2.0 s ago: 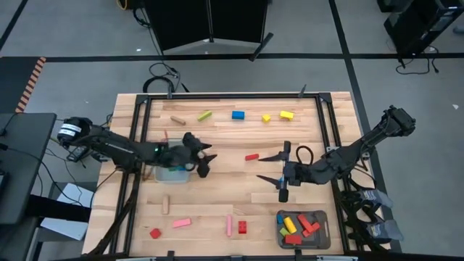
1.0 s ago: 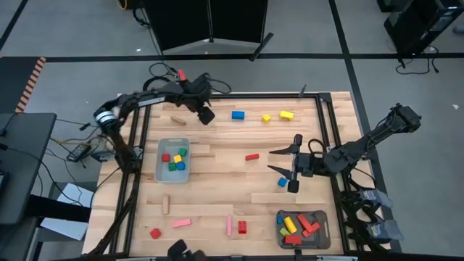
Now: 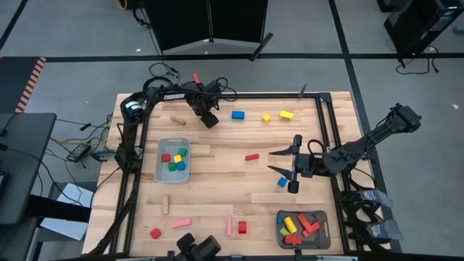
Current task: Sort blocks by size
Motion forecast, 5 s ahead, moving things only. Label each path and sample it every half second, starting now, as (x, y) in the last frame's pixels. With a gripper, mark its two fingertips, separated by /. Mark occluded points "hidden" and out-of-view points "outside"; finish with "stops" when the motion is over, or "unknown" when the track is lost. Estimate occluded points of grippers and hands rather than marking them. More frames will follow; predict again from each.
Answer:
light green long block: (204, 115) (236, 145) (267, 175) (283, 209) (294, 226) (295, 231) stops
robot's left gripper: (203, 116)/(206, 120) (226, 121)/(227, 123) (269, 176)/(269, 179) (288, 213)/(287, 217) (294, 227)/(292, 232) (292, 214)/(290, 225) (238, 168)/(238, 172) (199, 150)/(199, 153) stops
robot's right gripper: (268, 166)/(269, 154) (271, 165)/(272, 153) (295, 154)/(296, 141) (300, 150)/(300, 137) (300, 150)/(300, 137) (298, 152)/(298, 140) (273, 151)/(276, 143) (265, 175)/(268, 167) (281, 186)/(287, 174) (281, 185)/(287, 174) (281, 186)/(285, 179)

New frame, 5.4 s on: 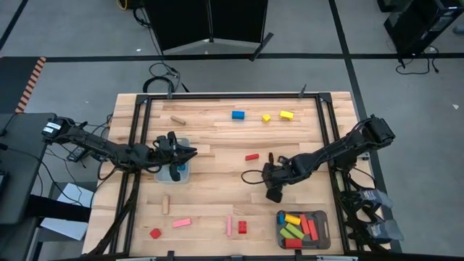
blue cube: hidden (221, 172) (186, 171) (177, 175) hidden (177, 175) (177, 175) (177, 175) (177, 175) hidden (177, 175)
pink rectangular block: (181, 223) (181, 223) (181, 223) (181, 223) (181, 223) (181, 223) hidden hidden hidden (238, 196) (274, 207)
robot's left gripper: (197, 149)/(197, 153) (196, 148)/(196, 151) (191, 147)/(191, 151) (186, 148)/(186, 152) (199, 159)/(200, 164) (198, 202)/(197, 212) (183, 219)/(184, 228) (183, 218)/(183, 226) (195, 210)/(196, 215) (243, 189)/(242, 194) (277, 204)/(276, 210)
robot's right gripper: (269, 185)/(271, 179) (210, 172)/(212, 165) (178, 173)/(180, 166) (184, 167)/(188, 154) (234, 148)/(239, 136) (264, 140)/(269, 129) (264, 141)/(269, 129) (264, 140)/(269, 129) (264, 140)/(269, 128) (263, 157)/(267, 142) (278, 163)/(284, 147)

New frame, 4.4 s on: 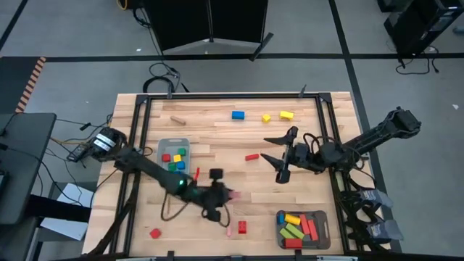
pink rectangular block: (231, 194) (266, 205) (290, 222) (291, 228) (291, 231) stops
robot's left gripper: (234, 191)/(234, 196) (270, 200)/(269, 206) (292, 222)/(290, 227) (292, 219)/(287, 230) (281, 201)/(279, 208) (225, 163)/(225, 167) (198, 150)/(198, 154) stops
robot's right gripper: (261, 154)/(264, 139) (275, 162)/(281, 146) (283, 165)/(289, 148) (283, 164)/(289, 147) (283, 163)/(290, 147) (266, 144)/(275, 132) (250, 125)/(258, 117) (259, 117)/(267, 109) (261, 120)/(271, 112) stops

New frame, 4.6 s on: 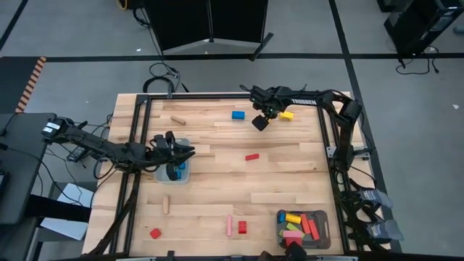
yellow cube: (266, 118) hidden hidden (266, 118) (266, 118) hidden (186, 155) (174, 168) (171, 171) stops
robot's left gripper: (195, 148)/(195, 152) (195, 148)/(195, 152) (195, 148)/(195, 153) (195, 149)/(195, 153) (195, 149)/(195, 153) (193, 147)/(193, 151) (185, 147)/(185, 152) (184, 150)/(184, 154) (186, 147)/(187, 152) (189, 126)/(192, 130) (185, 109)/(189, 113)
robot's right gripper: (263, 122)/(271, 114) (262, 121)/(271, 111) (264, 127)/(274, 117) (261, 124)/(269, 115) (263, 123)/(267, 118) (243, 121)/(246, 116) (185, 159)/(188, 152) (171, 166)/(175, 156) (205, 150)/(210, 138) (255, 142)/(261, 131) (260, 146)/(266, 133)

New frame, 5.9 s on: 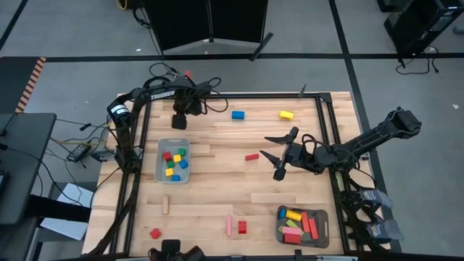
natural wood cylinder: hidden hidden hidden hidden hidden (270, 197) (283, 217) (287, 220) (305, 227) (310, 228) (310, 228)
robot's left gripper: (178, 112)/(177, 120) (178, 114)/(176, 122) (178, 116)/(177, 124) (180, 113)/(179, 115) (218, 119)/(219, 122) (263, 180)/(262, 183) (285, 216)/(284, 219) (288, 219)/(287, 222) (287, 215)/(283, 224) (240, 167)/(241, 171) (198, 161)/(199, 164)
robot's right gripper: (260, 150)/(264, 138) (260, 150)/(264, 137) (259, 149)/(264, 137) (259, 148)/(264, 137) (262, 144)/(266, 133) (284, 160)/(286, 146) (287, 163)/(289, 149) (288, 163)/(290, 149) (287, 164)/(289, 150) (283, 160)/(286, 147) (266, 141)/(273, 131)

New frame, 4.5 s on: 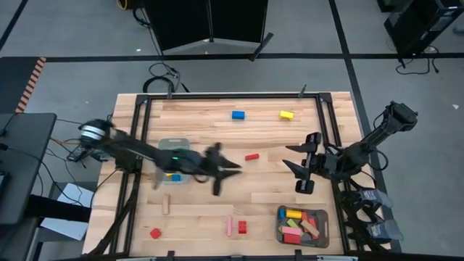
robot's left gripper: (240, 167)/(241, 171) (198, 161)/(199, 164) (184, 197)/(185, 200) (168, 202)/(170, 204) (161, 206)/(164, 209) (157, 205)/(164, 209) (159, 203)/(170, 210) (168, 200)/(176, 210) (182, 166)/(190, 179) (188, 167)/(193, 175) (208, 178)/(209, 181)
robot's right gripper: (283, 160)/(286, 147) (266, 141)/(273, 131) (257, 140)/(264, 131) (254, 145)/(259, 135) (235, 159)/(239, 148) (229, 162)/(232, 151) (229, 162)/(232, 151) (234, 169)/(235, 158) (234, 170)/(236, 159) (236, 159)/(239, 150) (245, 160)/(246, 150)

